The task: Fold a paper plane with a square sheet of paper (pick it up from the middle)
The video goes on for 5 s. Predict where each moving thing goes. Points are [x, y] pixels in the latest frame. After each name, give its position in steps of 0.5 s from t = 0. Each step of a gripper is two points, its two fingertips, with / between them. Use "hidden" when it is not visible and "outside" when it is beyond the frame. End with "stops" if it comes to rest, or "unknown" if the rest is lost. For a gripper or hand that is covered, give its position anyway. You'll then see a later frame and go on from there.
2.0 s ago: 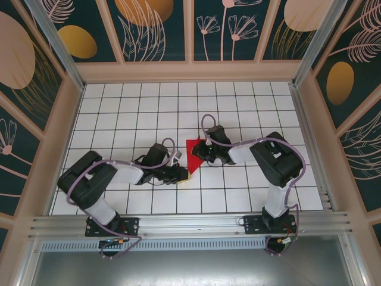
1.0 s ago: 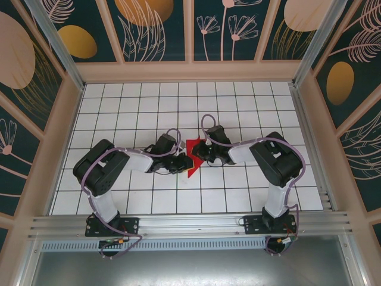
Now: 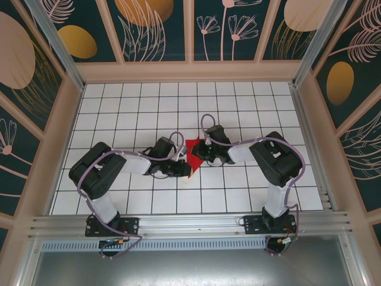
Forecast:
red folded paper: [195, 154] [195, 154] [195, 154] [195, 154] [195, 154] [195, 154] [195, 154] [195, 154] [197, 152] stops
robot's left gripper: [190, 175]/[192, 174] [187, 183]/[188, 183] [182, 176]/[183, 175] [189, 161]/[190, 160] [187, 165]/[188, 165] [187, 165]/[187, 165] [187, 165]/[187, 165] [187, 166]/[187, 165] [186, 166]/[186, 166] [181, 166]/[181, 166] [187, 159]/[188, 159]
robot's right gripper: [192, 153]/[193, 154] [192, 153]/[193, 154] [192, 153]/[193, 153] [192, 153]/[193, 153] [192, 152]/[193, 153] [198, 147]/[199, 147] [189, 154]/[190, 154] [190, 157]/[191, 157] [200, 144]/[201, 144] [201, 142]/[201, 143] [194, 153]/[194, 153]

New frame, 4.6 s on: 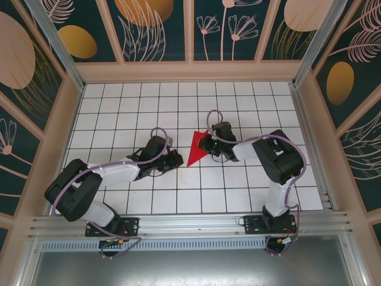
red folded paper: [200, 147] [198, 150] [196, 153] stops
robot's right gripper: [199, 145]/[199, 145] [194, 153]/[194, 153] [193, 153]/[194, 154] [199, 146]/[200, 146] [202, 142]/[203, 143] [209, 135]/[210, 136] [195, 142]/[196, 142] [196, 150]/[196, 151] [205, 140]/[206, 140] [198, 140]/[199, 140] [195, 146]/[196, 147]

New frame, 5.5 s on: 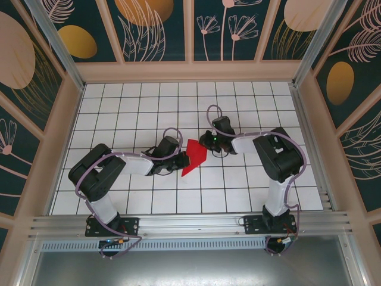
robot's left gripper: [187, 163]/[187, 163] [187, 163]/[187, 163] [187, 164]/[187, 163] [186, 163]/[187, 163] [181, 167]/[182, 167] [183, 161]/[184, 161] [189, 156]/[189, 156] [187, 169]/[188, 169] [181, 175]/[182, 175] [178, 173]/[179, 173] [186, 160]/[187, 159]
robot's right gripper: [201, 142]/[202, 142] [206, 137]/[207, 137] [197, 138]/[198, 138] [195, 149]/[196, 149] stops

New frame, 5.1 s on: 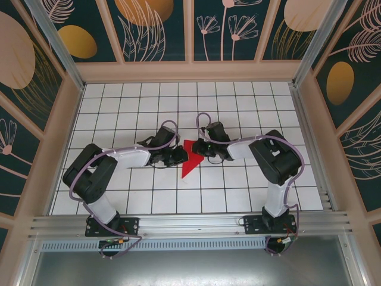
robot's right gripper: [192, 149]/[193, 150] [188, 150]/[190, 150] [193, 143]/[199, 144] [200, 150]/[207, 154] [199, 150]/[206, 154] [198, 152]/[204, 156] [196, 152]/[202, 156] [197, 152]/[203, 156] [196, 152]/[202, 156] [192, 151]/[198, 155] [189, 146]/[195, 150]

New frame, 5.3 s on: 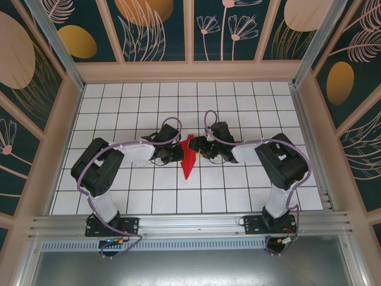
red folded paper: [188, 155] [188, 156] [189, 156] [189, 158] [189, 158] [189, 159] [188, 158] [194, 155] [204, 150] [211, 149] [213, 150]
robot's left gripper: [180, 157]/[182, 157] [180, 158]/[182, 157] [180, 158]/[182, 157] [180, 158]/[182, 157] [180, 158]/[182, 157] [180, 158]/[182, 157] [179, 158]/[182, 157] [175, 155]/[177, 154] [159, 152]/[163, 151] [149, 155]/[155, 153] [143, 155]/[151, 153]
robot's right gripper: [188, 146]/[195, 150] [191, 149]/[197, 154] [188, 140]/[195, 144] [190, 150]/[196, 153] [191, 152]/[197, 157] [190, 155]/[195, 161] [189, 154]/[192, 157] [191, 150]/[191, 150] [204, 139]/[204, 139] [215, 148]/[215, 148] [220, 152]/[220, 152]

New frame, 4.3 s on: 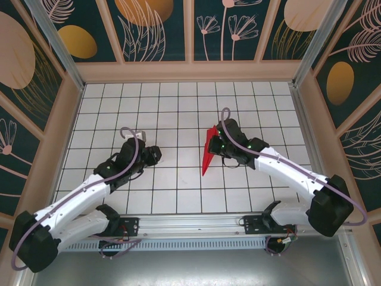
red folded paper: [210, 148] [212, 150] [214, 152] [207, 152] [198, 152] [192, 153] stops
robot's left gripper: [153, 152]/[158, 151] [143, 155]/[151, 153] [141, 156]/[150, 154] [138, 156]/[148, 154] [128, 153]/[139, 150] [133, 157]/[145, 154] [152, 160]/[163, 156] [166, 154]/[175, 149] [171, 153]/[181, 149] [178, 154]/[187, 149] [183, 154]/[190, 150]
robot's right gripper: [211, 144]/[212, 145] [219, 152]/[220, 152] [217, 149]/[218, 149] [209, 149]/[209, 149] [186, 150]/[195, 149] [201, 137]/[205, 138] [198, 151]/[200, 151] [196, 156]/[197, 157] [200, 161]/[201, 161] stops

